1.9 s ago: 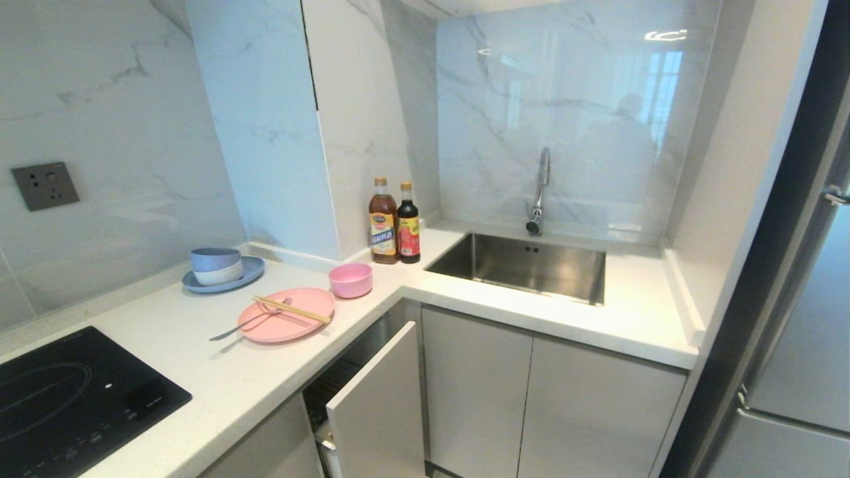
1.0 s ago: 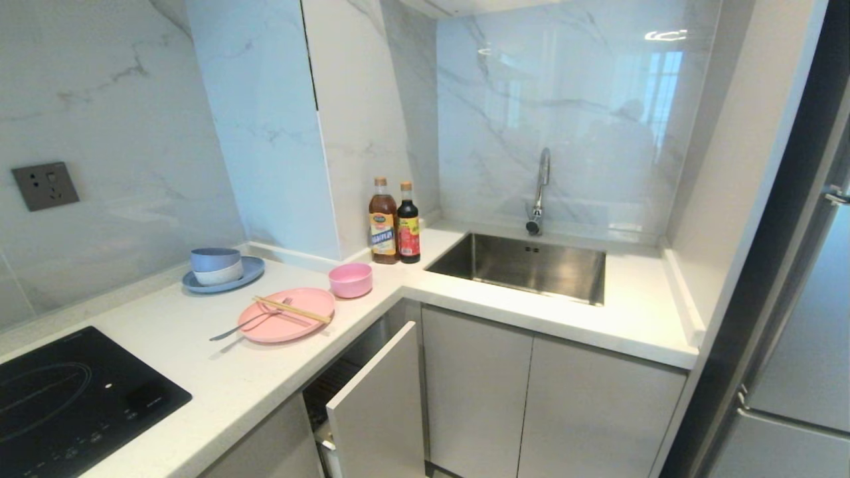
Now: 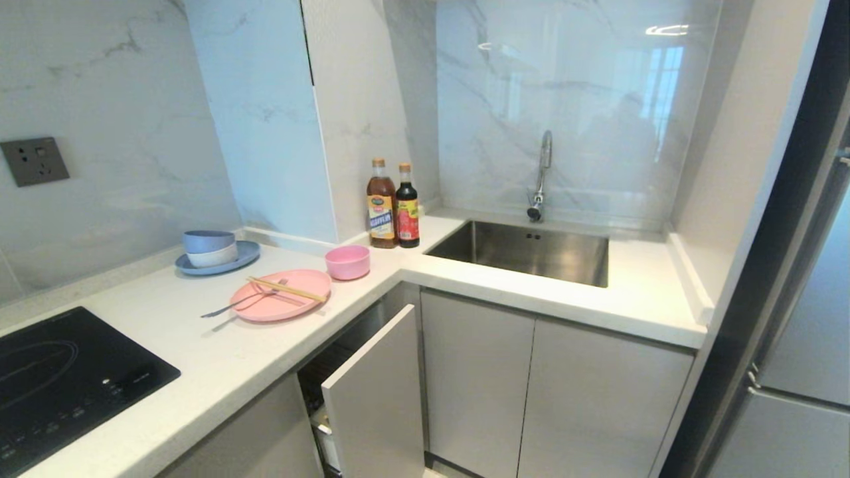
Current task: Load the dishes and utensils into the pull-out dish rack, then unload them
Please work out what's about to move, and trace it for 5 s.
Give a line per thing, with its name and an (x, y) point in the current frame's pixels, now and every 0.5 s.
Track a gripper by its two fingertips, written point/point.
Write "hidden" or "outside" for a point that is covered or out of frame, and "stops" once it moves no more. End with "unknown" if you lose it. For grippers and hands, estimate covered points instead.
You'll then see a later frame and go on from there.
pull-out dish rack with grey front panel: (359, 397) (356, 381) (352, 368) stops
wooden chopstick: (286, 289) (280, 259) (275, 234) (273, 227) (272, 227) (272, 227) (272, 227) (272, 227) hidden hidden hidden
wooden chopstick: (287, 288) (281, 256) (276, 232) (274, 226) (274, 226) (274, 226) hidden hidden hidden hidden hidden
black robot gripper: outside outside outside outside outside outside outside (339, 220)/(331, 218) (335, 257)/(327, 254) (356, 281)/(343, 275) (375, 299)/(337, 287)

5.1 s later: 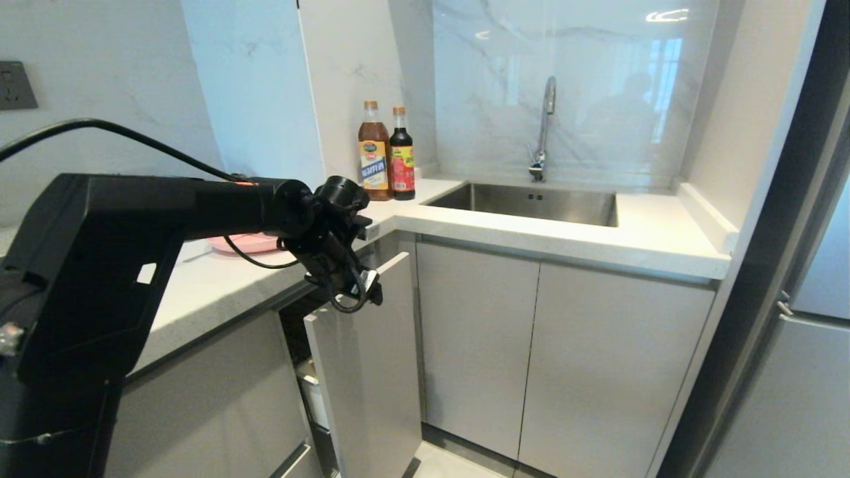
pull-out dish rack with grey front panel: (349, 364) (350, 364) (355, 365) (375, 375) (400, 385) (420, 393) (430, 396) stops
black robot gripper: (379, 304)/(332, 291) (382, 312)/(346, 300) (379, 304)/(367, 299) (413, 316)/(400, 310) (454, 328)/(440, 323) (480, 338)/(464, 331) (510, 316)/(485, 307) outside outside outside outside

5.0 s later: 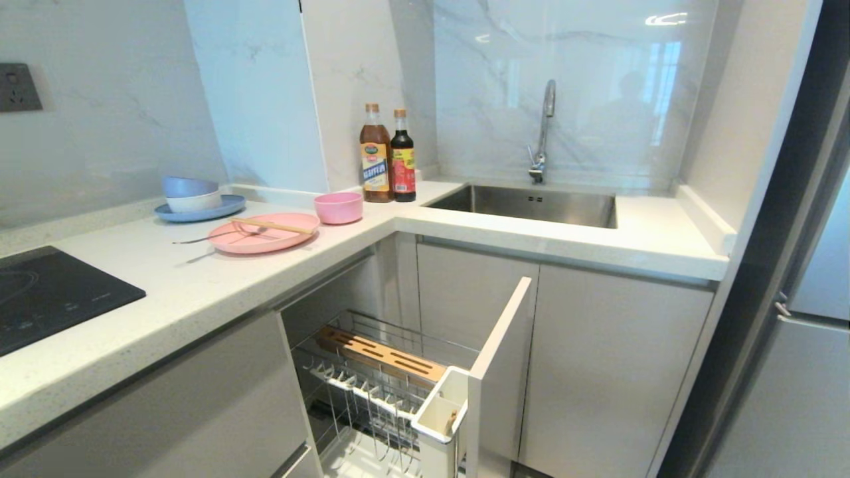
pull-out dish rack with grey front panel: (432, 397) (432, 397) (432, 397) (432, 397) (432, 397) (431, 396) (429, 390) (425, 378) (420, 365) (416, 354) (413, 346)
wooden chopstick: (274, 227) (274, 227) (274, 227) (274, 227) (274, 227) (271, 225) (259, 214) (234, 192) (200, 170) (153, 145) (103, 124)
wooden chopstick: (275, 226) (275, 226) (275, 226) (275, 226) (275, 226) (272, 223) (260, 211) (237, 190) (202, 166) (155, 142) (107, 120)

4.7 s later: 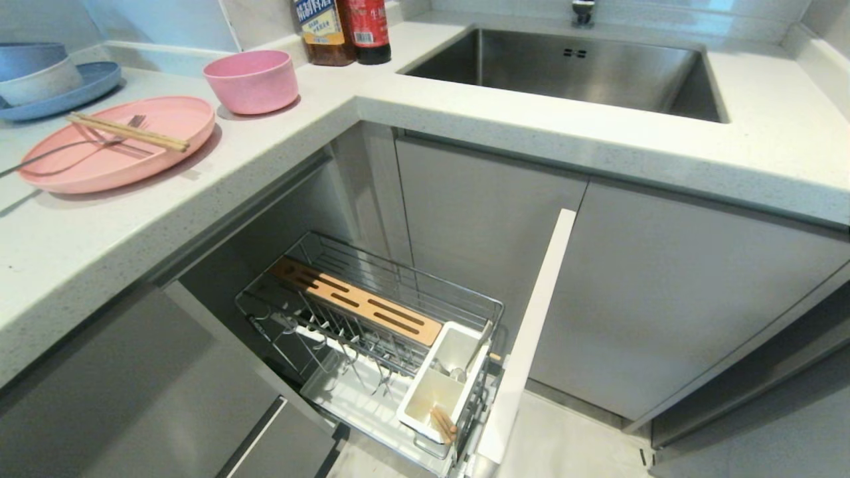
wooden chopstick: (129, 133) (81, 116) (40, 101) stops
wooden chopstick: (131, 129) (85, 112) (45, 97) stops

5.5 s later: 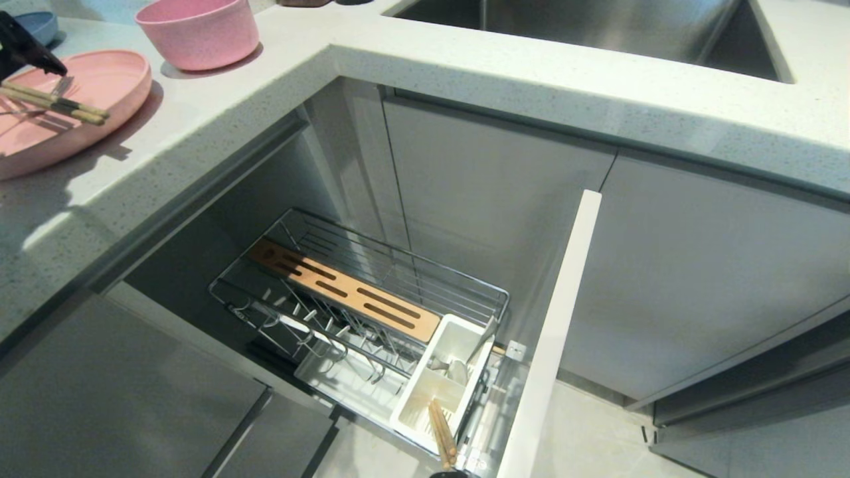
wooden chopstick: (37, 101) (37, 101) (37, 101) (33, 102) (27, 105) hidden hidden hidden (134, 248) (151, 370) (195, 378)
black robot gripper: (65, 73)/(3, 105) (98, 83)/(19, 123) (91, 95)/(30, 133) (80, 106)/(44, 132) (43, 72)/(34, 78) outside outside outside (156, 286)/(151, 298) (167, 401)/(161, 416) (224, 397)/(218, 410)

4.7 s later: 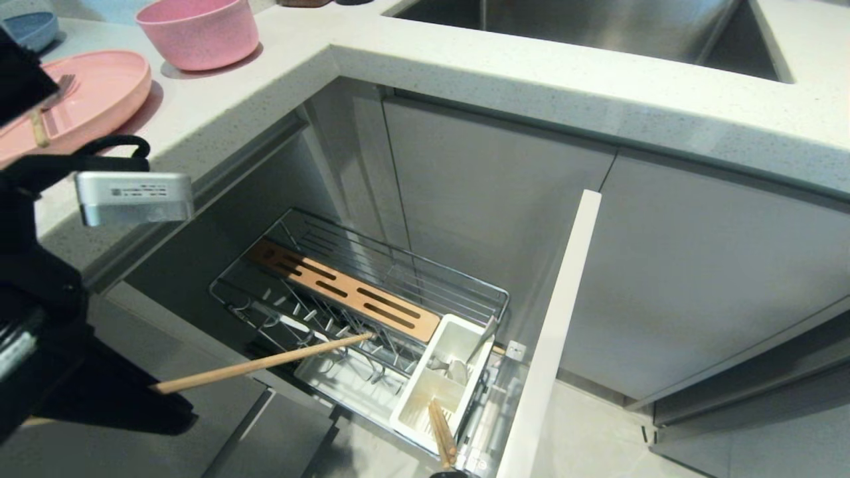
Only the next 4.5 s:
wooden chopstick: (179, 384) (208, 373) (270, 382) (306, 393) (338, 403) (370, 414) (386, 412) (402, 410) (409, 410) (424, 415)
black robot gripper: (195, 410)/(190, 425) (249, 385)/(242, 397) (305, 388)/(298, 399) (337, 397)/(331, 407) (366, 406)/(360, 416) (395, 415)/(389, 424) (408, 413)/(401, 423) (420, 412)/(410, 419) (448, 433)/(388, 388) (450, 431)/(387, 384)

